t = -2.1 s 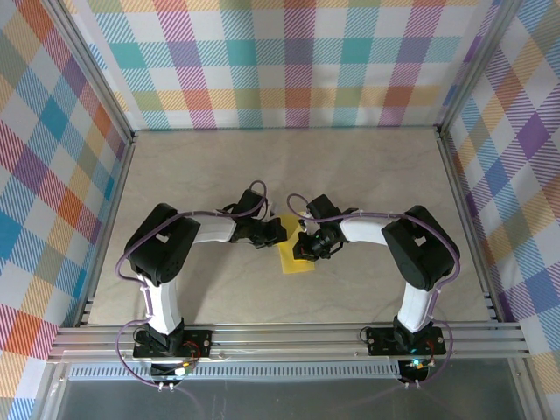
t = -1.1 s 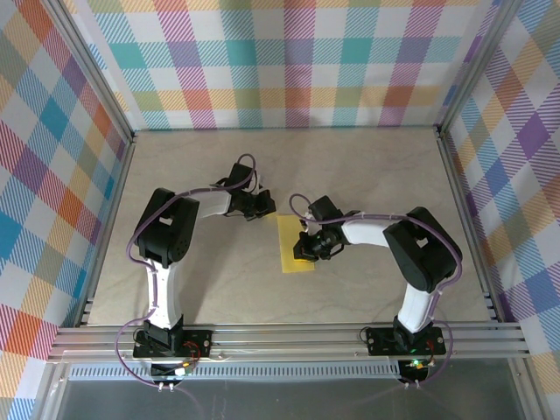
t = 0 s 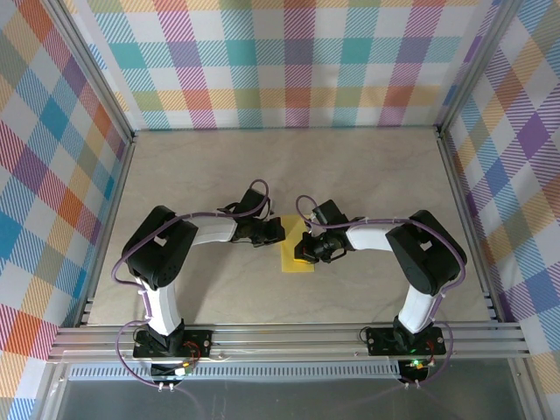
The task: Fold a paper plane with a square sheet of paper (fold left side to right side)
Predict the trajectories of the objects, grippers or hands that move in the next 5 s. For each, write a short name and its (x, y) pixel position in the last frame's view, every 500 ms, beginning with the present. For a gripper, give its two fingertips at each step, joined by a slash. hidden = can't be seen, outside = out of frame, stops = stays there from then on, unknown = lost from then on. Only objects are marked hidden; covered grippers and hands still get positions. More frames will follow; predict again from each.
robot's left gripper: (284, 238)/(284, 238) (284, 239)/(285, 239) (284, 239)/(284, 239) (284, 239)/(284, 239) (284, 239)/(284, 239) (283, 240)/(284, 240) (279, 238)/(283, 237) (282, 250)/(297, 258) (299, 260)/(315, 275) (298, 259)/(310, 271) (305, 266)/(305, 266)
robot's right gripper: (296, 259)/(296, 259) (303, 245)/(312, 249) (308, 264)/(318, 268) (306, 265)/(314, 268) (305, 253)/(311, 256) (307, 242)/(311, 244) (308, 243)/(308, 244) (308, 245)/(309, 246) (308, 245)/(309, 245) (308, 245)/(309, 245) (306, 238)/(309, 240)

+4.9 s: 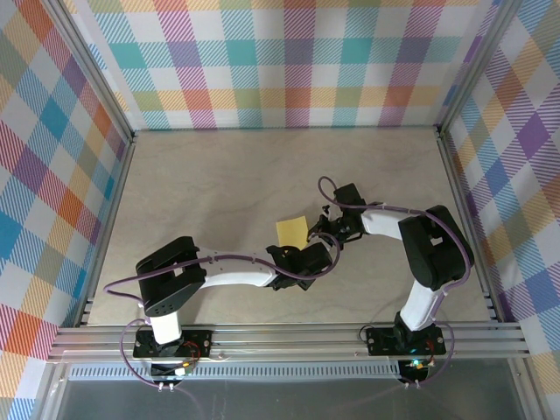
robot's left gripper: (305, 265)/(306, 266) (300, 263)/(301, 263) (295, 261)/(295, 261) (299, 262)/(300, 262) (299, 260)/(300, 260) (296, 260)/(297, 260) (290, 261)/(291, 261) stops
robot's right gripper: (307, 243)/(309, 244) (314, 212)/(320, 216) (324, 251)/(324, 251) (313, 264)/(314, 264) (312, 270)/(312, 270) stops

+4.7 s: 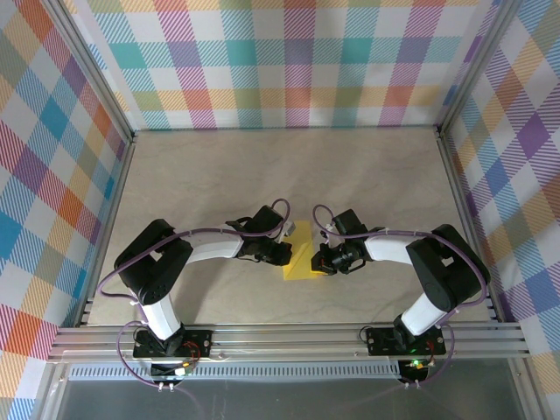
robot's right gripper: (313, 270)/(313, 270) (313, 270)/(313, 270) (313, 270)/(313, 270) (312, 271)/(313, 271) (312, 271)/(312, 271) (312, 271)/(312, 271) (313, 270)/(313, 270) (300, 257)/(300, 257) stops

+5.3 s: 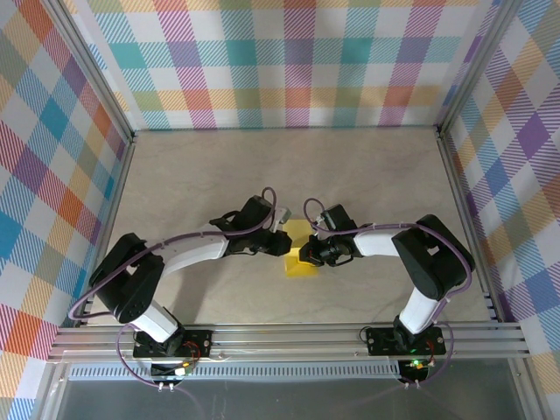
robot's left gripper: (288, 245)/(289, 246) (296, 262)/(296, 262) (295, 268)/(295, 268) (293, 270)/(293, 270) stops
robot's right gripper: (300, 261)/(300, 261) (300, 261)/(300, 261) (300, 261)/(300, 261) (300, 261)/(300, 261) (300, 261)/(300, 261) (296, 260)/(296, 260) (296, 265)/(297, 265) (298, 263)/(298, 263) (305, 256)/(305, 256) (317, 243)/(317, 243) (306, 240)/(307, 240)

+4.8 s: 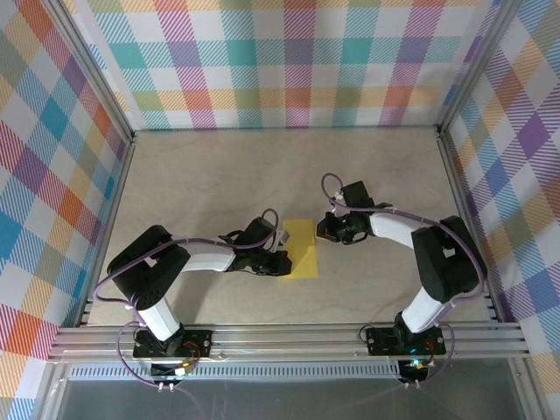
robot's left gripper: (291, 271)/(291, 271) (291, 270)/(291, 270) (299, 258)/(300, 258) (300, 264)/(301, 264) (300, 270)/(300, 270) (299, 270)/(299, 270) (295, 272)/(295, 272) (293, 274)/(293, 274) (289, 268)/(289, 268) (297, 265)/(298, 265) (293, 271)/(293, 271)
robot's right gripper: (317, 236)/(317, 236) (301, 252)/(301, 252) stops

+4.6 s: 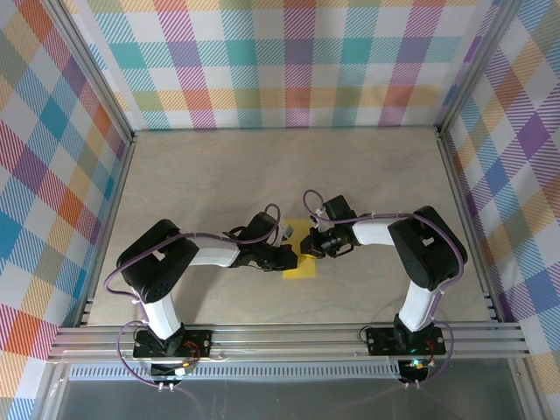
yellow paper sheet: (298, 249) (299, 249) (299, 249) (299, 249) (300, 247) (301, 246) (300, 247) (300, 246) (307, 218) (307, 197) (305, 195)
robot's left gripper: (297, 265)/(298, 265) (291, 272)/(291, 272) (281, 267)/(287, 267) (279, 246)/(288, 245) (288, 247)/(289, 247) (287, 241)/(287, 241) (284, 246)/(288, 245) (281, 248)/(288, 247) (269, 222)/(281, 222) (268, 207)/(281, 209) (287, 208)/(292, 208)
robot's right gripper: (301, 255)/(301, 255) (301, 254)/(301, 255) (300, 253)/(303, 254) (305, 235)/(321, 240) (309, 237)/(324, 243) (301, 240)/(314, 248) (295, 241)/(303, 246) (298, 246)/(301, 247) (307, 223)/(307, 223) (310, 201)/(310, 201) (305, 197)/(305, 197)

